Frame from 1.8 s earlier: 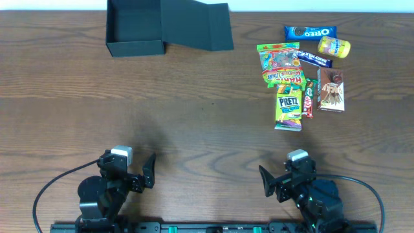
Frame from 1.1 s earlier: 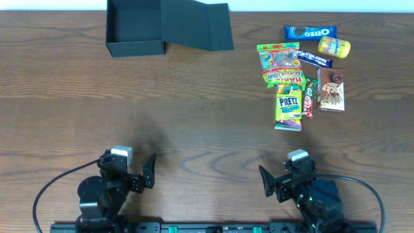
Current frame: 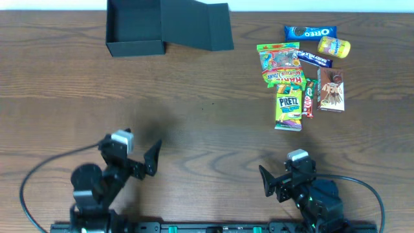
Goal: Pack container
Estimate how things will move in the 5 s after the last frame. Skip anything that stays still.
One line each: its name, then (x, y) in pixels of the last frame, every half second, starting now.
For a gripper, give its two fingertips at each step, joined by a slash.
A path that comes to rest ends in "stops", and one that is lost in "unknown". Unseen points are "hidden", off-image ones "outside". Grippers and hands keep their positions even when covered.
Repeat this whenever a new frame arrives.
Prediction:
black box with hinged lid: (167, 27) (167, 27) (168, 31) (168, 35) (170, 40) (177, 53) (184, 65) (189, 75) (189, 75) (189, 75) (187, 69)
left gripper: (160, 140)/(110, 135) (151, 76)/(107, 70) (151, 67)/(111, 63) (150, 58)/(115, 55) (151, 51)/(119, 48) (158, 51)/(128, 44) (165, 51)/(136, 40) (169, 53)/(142, 38) (160, 58)/(140, 49) (151, 64)/(139, 60) (147, 69)/(141, 66)

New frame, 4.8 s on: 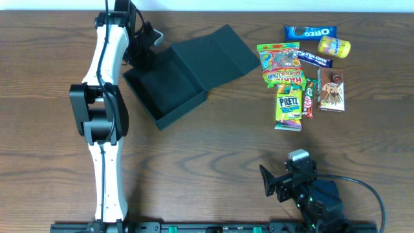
black box with hinged lid: (189, 75) (183, 59) (193, 61) (198, 62) (202, 63) stops
left gripper: (146, 65)/(140, 61) (149, 74)/(143, 72) (165, 79)/(159, 79) (172, 76)/(159, 75) (180, 72)/(159, 71) (191, 78)/(154, 71) (191, 82)/(151, 76) (193, 82)/(151, 76) (193, 81)/(151, 76) (196, 68)/(155, 61) (196, 68)/(155, 62)
right gripper: (261, 166)/(305, 159) (261, 166)/(305, 159) (261, 166)/(305, 159) (261, 166)/(305, 159) (261, 166)/(305, 159) (261, 166)/(305, 159) (261, 166)/(305, 159) (260, 161)/(304, 155) (274, 137)/(295, 139) (314, 67)/(353, 72) (299, 50)/(330, 51)

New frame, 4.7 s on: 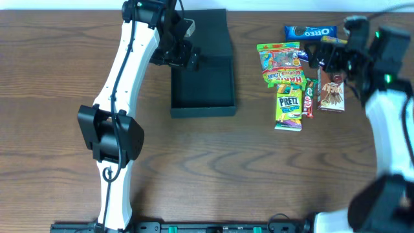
Haribo gummy bag: (281, 65) (281, 65) (281, 65) (277, 63) (251, 63) (216, 63) (204, 69) (202, 79) (201, 87) stops
left gripper: (196, 68)/(155, 61) (196, 69)/(155, 62) (196, 70)/(155, 63) (196, 71)/(155, 63) (177, 67)/(135, 61) (150, 60)/(105, 59) (138, 58)/(95, 58) (134, 58)/(96, 59) (135, 61)/(101, 61) (149, 70)/(117, 70) (164, 79)/(133, 79)
right gripper: (309, 47)/(343, 49) (289, 53)/(319, 52) (281, 63)/(308, 64) (283, 66)/(296, 69) (263, 62)/(267, 65) (230, 56)/(233, 59) (217, 58)/(223, 62) (215, 63)/(226, 68) (212, 70)/(226, 75) (208, 80)/(219, 83) (203, 89)/(213, 91)

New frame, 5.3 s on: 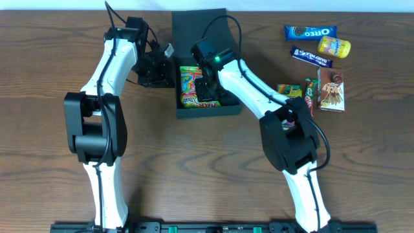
left gripper: (173, 85)/(144, 85) (173, 85)/(144, 85) (173, 85)/(144, 85) (174, 85)/(144, 85) (175, 84)/(143, 85) (179, 78)/(140, 84) (173, 72)/(132, 82) stops
right gripper: (201, 96)/(208, 97) (210, 79)/(218, 79) (208, 82)/(216, 82) (215, 74)/(225, 76) (270, 13)/(293, 29) (301, 7)/(328, 28) (301, 4)/(326, 22) (303, 8)/(333, 19) (304, 12)/(336, 20) (304, 18)/(336, 23) (314, 22)/(344, 28)

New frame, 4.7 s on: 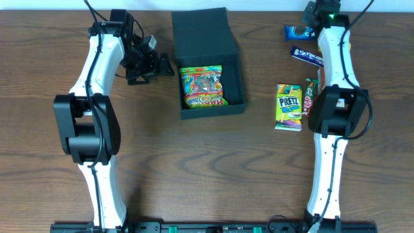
blue Oreo pack: (310, 33) (310, 33) hidden hidden (325, 28) (325, 28) hidden hidden hidden hidden hidden
yellow Mentos bottle: (334, 47) (334, 47) (333, 50) (332, 54) (332, 54) (332, 54) (333, 58) stops
brown Pocky box: (331, 89) (331, 89) (332, 92) (332, 95) (332, 95) (332, 95) (333, 97) stops
left gripper: (172, 74)/(130, 82) (172, 74)/(130, 83) (172, 75)/(129, 83) (171, 76)/(129, 84) (171, 76)/(129, 84) (171, 76)/(129, 84) (171, 76)/(128, 84) (171, 76)/(128, 84) (171, 76)/(128, 84) (168, 78)/(126, 84) (163, 78)/(120, 83)
right gripper: (305, 21)/(336, 26) (322, 23)/(350, 29) (316, 30)/(345, 35) (306, 35)/(338, 39) (308, 22)/(340, 30) (308, 30)/(337, 36) (307, 38)/(331, 42) (307, 40)/(328, 44) (299, 25)/(318, 30) (259, 11)/(279, 14) (238, 51)/(256, 49)

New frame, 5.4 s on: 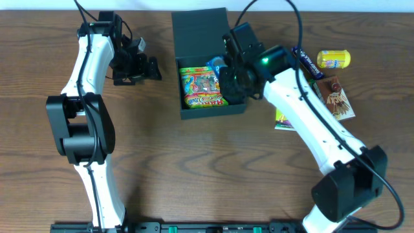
blue Oreo pack: (226, 78) (230, 85) stops
right gripper: (222, 85)/(238, 79) (221, 89)/(241, 88) (221, 96)/(240, 96) (223, 104)/(238, 102) (224, 102)/(237, 101) (230, 96)/(242, 95) (228, 103)/(240, 101) (227, 92)/(240, 91) (236, 65)/(258, 66) (271, 57)/(303, 59) (313, 78)/(351, 78)

